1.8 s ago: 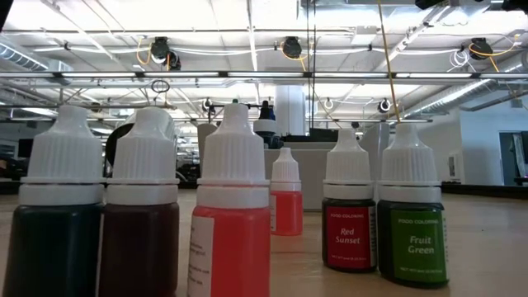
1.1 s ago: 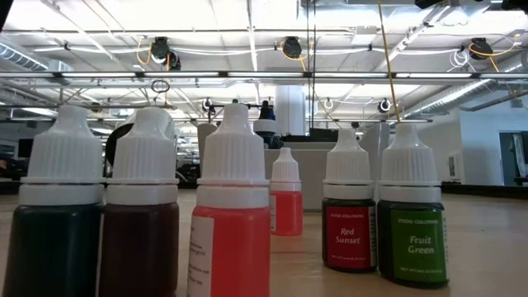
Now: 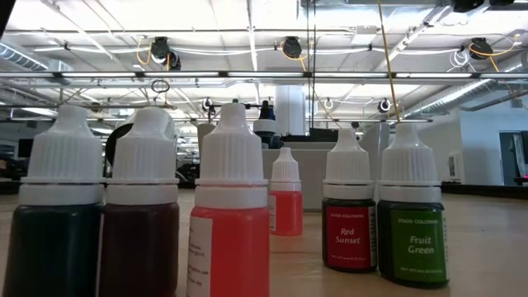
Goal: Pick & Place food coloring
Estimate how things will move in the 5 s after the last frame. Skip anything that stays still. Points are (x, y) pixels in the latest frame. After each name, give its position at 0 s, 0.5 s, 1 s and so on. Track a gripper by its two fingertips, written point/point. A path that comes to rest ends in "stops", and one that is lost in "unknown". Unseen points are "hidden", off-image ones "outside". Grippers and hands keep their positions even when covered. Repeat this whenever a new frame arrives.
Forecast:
robot's left gripper: outside (334, 13)/(337, 12) (328, 50)/(330, 46) (323, 91)/(323, 89) (319, 127)/(319, 127) (320, 153)/(321, 154) (316, 163)/(317, 165) (307, 168)/(307, 170) (308, 168)/(308, 170) (308, 170)/(306, 172) (306, 176)/(304, 179)

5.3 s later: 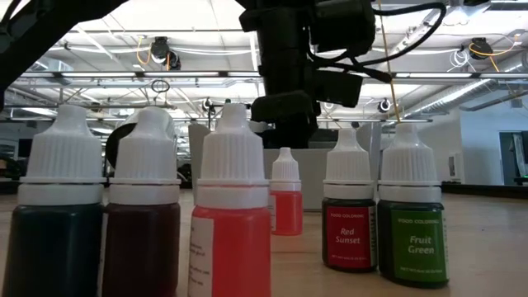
robot's left gripper: (304, 184)/(302, 187) (304, 182)/(301, 187) (306, 137)/(302, 140) outside outside (143, 40)/(143, 40) (141, 65)/(136, 62) (130, 31)/(129, 30) (136, 29)/(134, 27) (138, 48)/(137, 47) (140, 28)/(138, 26)
robot's right gripper: outside outside outside outside outside outside outside outside/(389, 14) (413, 3)/(400, 18) outside outside

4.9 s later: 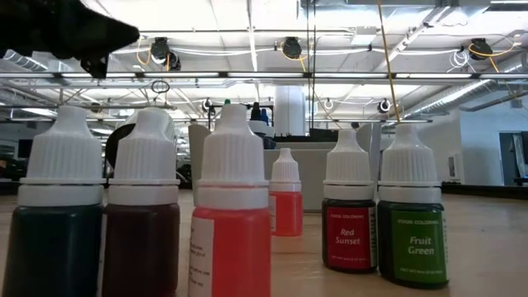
Fruit Green food coloring bottle: (412, 209) (412, 209) (412, 209) (412, 209) (412, 209) (346, 200) (346, 200) (341, 199) (338, 199) (341, 180) (348, 149)
Red Sunset food coloring bottle: (349, 203) (349, 203) (349, 203) (349, 203) (349, 203) (276, 198) stops
robot's left gripper: (140, 31)/(138, 29) (140, 28)/(138, 26) (140, 30)/(138, 28) (140, 34)/(139, 32) (141, 35)/(139, 33) (143, 38)/(142, 37) (143, 38)/(142, 37) (142, 45)/(141, 44) stops
robot's right gripper: outside outside outside/(326, 33) (339, 5)/(329, 50) (347, 86)/(344, 114) (342, 97)/(339, 127) (305, 105)/(312, 127) (296, 163)/(304, 173) (277, 139)/(287, 154) (276, 141)/(285, 154) (282, 132)/(284, 137)

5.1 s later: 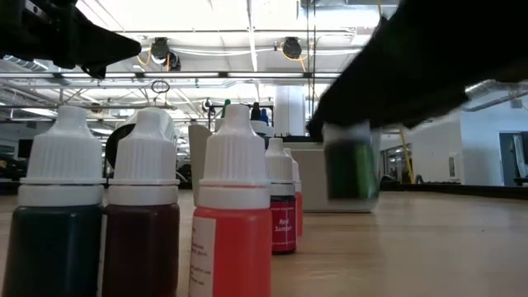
Fruit Green food coloring bottle: (349, 143) (331, 25) (301, 91) (298, 115) hidden hidden hidden hidden hidden hidden hidden
gray plastic caddy: (285, 172) (285, 172) (285, 172) (285, 172) (290, 172) (294, 172) stops
robot's right gripper: (285, 103)/(287, 110) outside (293, 84)/(295, 86) (280, 105)/(282, 108) (275, 130)/(278, 132) (277, 147)/(279, 148) (276, 146)/(279, 147) (276, 146)/(280, 148) (275, 146)/(280, 148) (271, 147)/(276, 150) (316, 34)/(317, 41)

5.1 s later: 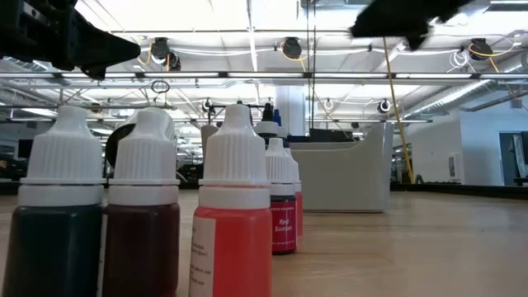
robot's left gripper: (141, 48)/(140, 47) (140, 50)/(139, 48) (136, 51)/(134, 49) (137, 52)/(135, 51) (132, 56)/(130, 54) (136, 70)/(134, 69) (151, 96)/(150, 96) (155, 67)/(153, 66) outside (117, 10)/(105, 6) outside
robot's right gripper: (346, 30)/(346, 34) (396, 51)/(396, 51) (402, 84)/(402, 84) (420, 93)/(419, 93) outside (454, 14)/(454, 14) (417, 29)/(417, 29) (408, 26)/(408, 26) (405, 48)/(405, 48) (406, 32)/(406, 32) (411, 35)/(411, 35)

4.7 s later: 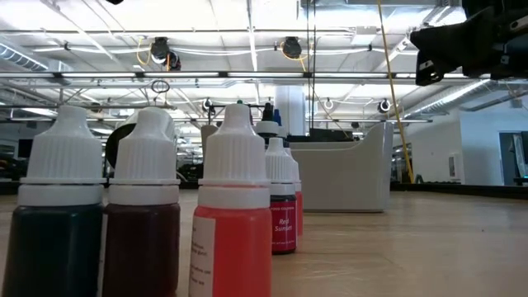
dark teal food coloring bottle: (59, 210) (59, 210) (59, 210) (59, 210) (59, 210) (59, 210) (62, 210) (64, 210) (73, 210) (74, 208) (31, 210)
robot's left gripper: outside outside (146, 7)/outside (152, 107)/(56, 55) (115, 122)/outside (132, 181)/(7, 181) (157, 181)/(73, 179) (156, 181)/(71, 178) (150, 180)/(87, 179) (137, 179)/(102, 179) (3, 167)/outside
robot's right gripper: (407, 40)/(407, 40) (411, 35)/(411, 35) (411, 35)/(411, 35) (410, 30)/(410, 30) stops

